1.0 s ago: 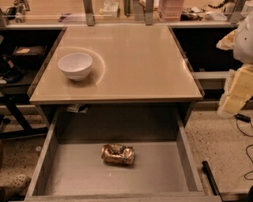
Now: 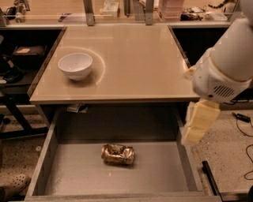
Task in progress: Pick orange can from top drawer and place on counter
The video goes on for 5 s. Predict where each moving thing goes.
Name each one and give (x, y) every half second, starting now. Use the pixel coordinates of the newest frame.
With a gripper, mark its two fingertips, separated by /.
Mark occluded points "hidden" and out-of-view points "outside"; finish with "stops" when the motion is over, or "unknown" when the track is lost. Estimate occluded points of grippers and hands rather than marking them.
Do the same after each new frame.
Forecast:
robot gripper with yellow fingers: (187, 143)/(185, 76) (173, 158)/(172, 93) (159, 174)/(159, 110) (147, 176)/(150, 121) (140, 175)/(144, 126) (132, 175)/(138, 129) (122, 177)/(129, 132) (112, 173)/(119, 130) (107, 172)/(115, 131) (108, 174)/(116, 134) (111, 176)/(118, 138)

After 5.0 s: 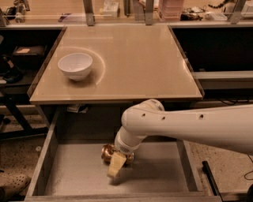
orange can: (118, 154) (118, 154) (119, 151) (122, 148) (125, 144) (132, 130) (138, 114) (143, 96) (144, 75) (139, 71) (133, 73)
robot gripper with yellow fingers: (111, 176)/(118, 138) (113, 169)/(118, 146) (116, 163)/(120, 146) (118, 159)/(123, 142) (121, 155)/(126, 138) (128, 142)/(133, 124) (133, 126)/(139, 108) (138, 108)/(143, 90) (139, 88)/(144, 71) (134, 82)/(139, 66) (129, 84)/(134, 68)

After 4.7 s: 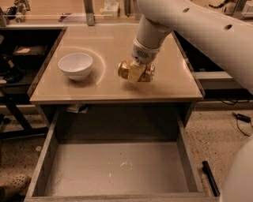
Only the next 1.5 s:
orange can: (136, 71) (132, 74) (130, 75) (130, 75)
robot gripper with yellow fingers: (132, 82)/(137, 66) (128, 85)/(132, 69) (126, 86)/(130, 70) (126, 86)/(130, 70)

